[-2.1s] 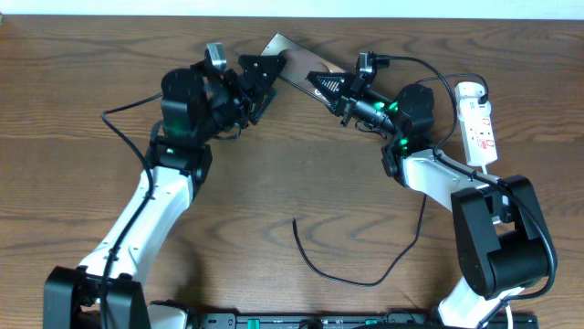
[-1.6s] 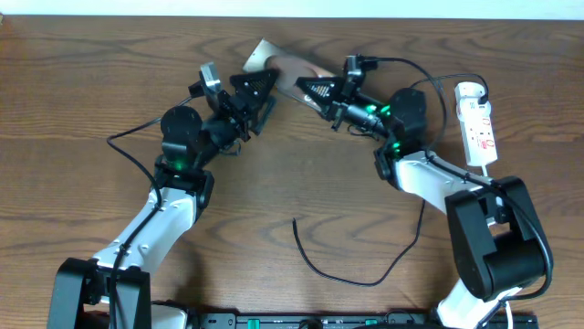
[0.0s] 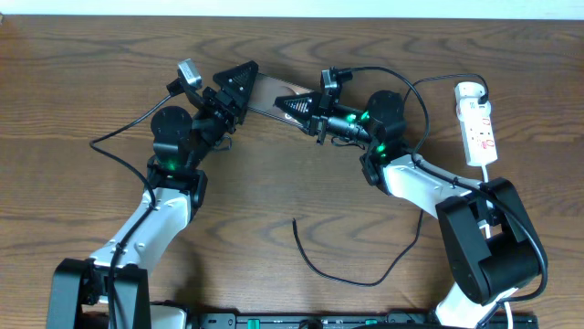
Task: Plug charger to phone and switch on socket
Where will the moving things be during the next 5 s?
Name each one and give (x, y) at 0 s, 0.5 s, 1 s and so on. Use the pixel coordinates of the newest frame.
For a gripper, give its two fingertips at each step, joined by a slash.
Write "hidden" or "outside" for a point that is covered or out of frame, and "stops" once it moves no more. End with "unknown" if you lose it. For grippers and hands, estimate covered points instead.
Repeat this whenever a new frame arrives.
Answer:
Galaxy smartphone: (272, 96) (271, 95) (270, 94) (259, 97) (231, 106) (204, 116) (195, 133) (150, 134) (139, 134) stops
robot's left gripper: (250, 81)/(255, 65) (249, 76)/(249, 73) (248, 74)/(248, 73) (248, 74)/(249, 73) (241, 72)/(242, 71) (177, 84)/(177, 83) (184, 106)/(184, 105) (130, 108)/(129, 107) (120, 109)/(119, 109) stops
robot's right gripper: (278, 103)/(278, 103) (276, 101)/(276, 101) (276, 102)/(276, 102) (271, 99)/(272, 116) (272, 95)/(273, 121) (284, 108)/(289, 124) (285, 176)/(308, 189) (288, 216)/(324, 213) (285, 228)/(320, 223) (296, 229)/(310, 228) (301, 231)/(310, 231)

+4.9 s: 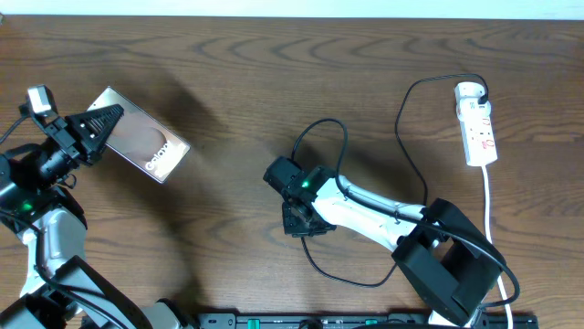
Galaxy smartphone: (139, 134) (139, 134) (139, 134) (139, 134) (139, 134) (139, 134) (143, 134) (167, 134) (199, 136) (208, 138) (211, 137)
black charger cable: (425, 203) (426, 203) (426, 203) (426, 203) (427, 202) (426, 200) (416, 196) (399, 197) (394, 198) (394, 196) (392, 194)
robot's left gripper: (120, 109)/(119, 109) (120, 109)/(119, 109) (120, 109)/(119, 109) (120, 109)/(119, 109) (120, 109)/(119, 109) (120, 109)/(119, 109) (120, 109)/(119, 109) (155, 106)/(155, 106) (187, 107)/(187, 107) (201, 109)/(201, 109) (201, 109)/(201, 109)
robot's right gripper: (300, 230)/(309, 229) (299, 236)/(308, 236) (300, 235)/(308, 235) (303, 233)/(303, 233) (304, 240)/(309, 240) (307, 241)/(307, 241) (265, 199)/(265, 199) (250, 221)/(250, 221) (254, 212)/(254, 212) (252, 204)/(252, 204) (249, 202)/(249, 202)

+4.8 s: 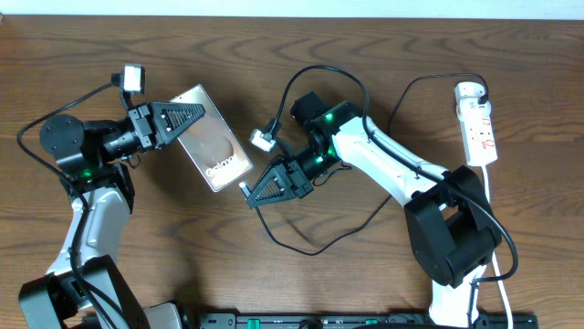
robot's right gripper: (250, 202)/(250, 202) (249, 201)/(249, 201) (248, 200)/(248, 200) (246, 197)/(246, 197) (245, 195)/(245, 195) stops

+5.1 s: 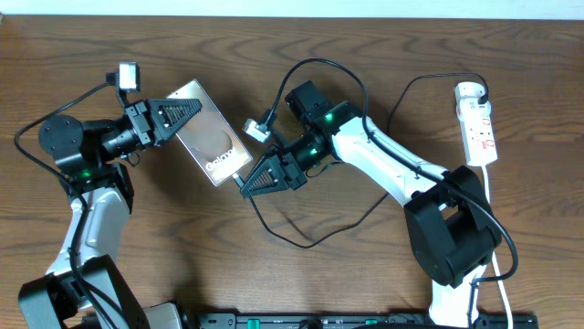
robot's left gripper: (199, 105)/(199, 104) (199, 104)/(198, 104) (199, 105)/(199, 105) (196, 101)/(196, 100) (198, 98)/(198, 98) (190, 103)/(190, 103) (189, 103)/(189, 103) (188, 100)/(187, 100) (188, 100)/(188, 100) (192, 100)/(192, 100) (193, 100)/(192, 100)

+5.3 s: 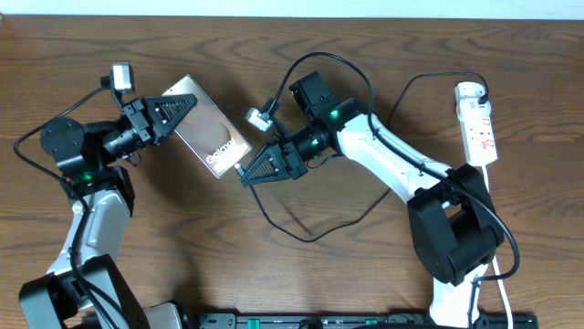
Galaxy smartphone: (206, 126) (208, 127) (210, 132) (211, 138) (210, 146) (207, 167) (211, 193) (212, 197) (214, 202) (214, 206) (214, 209)
black charger cable: (391, 189) (389, 189) (389, 189) (389, 189) (391, 188) (395, 190) (398, 196) (399, 197) (400, 198) stops
robot's left gripper: (195, 99)/(195, 99) (199, 101)/(199, 101) (202, 101)/(202, 101) (215, 114)/(215, 114) (201, 117)/(201, 117) (201, 142)/(201, 141) (202, 173)/(202, 172) (203, 181)/(203, 180) (203, 186)/(206, 179) (201, 194)/(208, 180) (200, 200)/(208, 182)
robot's right gripper: (244, 180)/(244, 180) (244, 180)/(244, 180) (243, 179)/(243, 179) (246, 183)/(238, 172) (251, 177)/(243, 166) stops

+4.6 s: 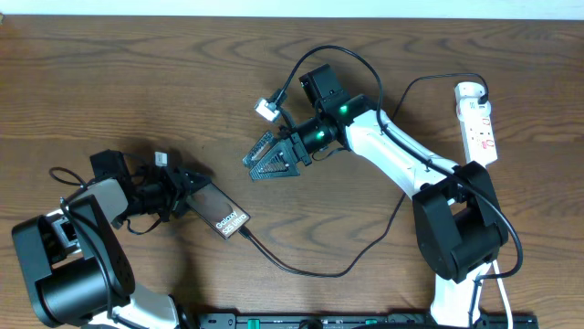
robot's left gripper: (201, 195)/(208, 181) (199, 202)/(208, 183) (199, 212)/(208, 191) (198, 219)/(208, 197) (196, 224)/(207, 200) (195, 224)/(205, 200) (193, 222)/(203, 196) (141, 197)/(161, 173) (148, 147)/(188, 133) (182, 143)/(227, 140) (184, 145)/(228, 141)
robot's right gripper: (252, 174)/(247, 163) (252, 174)/(247, 163) (252, 174)/(247, 163) (251, 175)/(246, 165) (251, 175)/(246, 165) (251, 175)/(246, 165) (251, 175)/(246, 165) (250, 175)/(247, 164) (269, 141)/(279, 134) (414, 52)/(457, 54) (550, 68)/outside

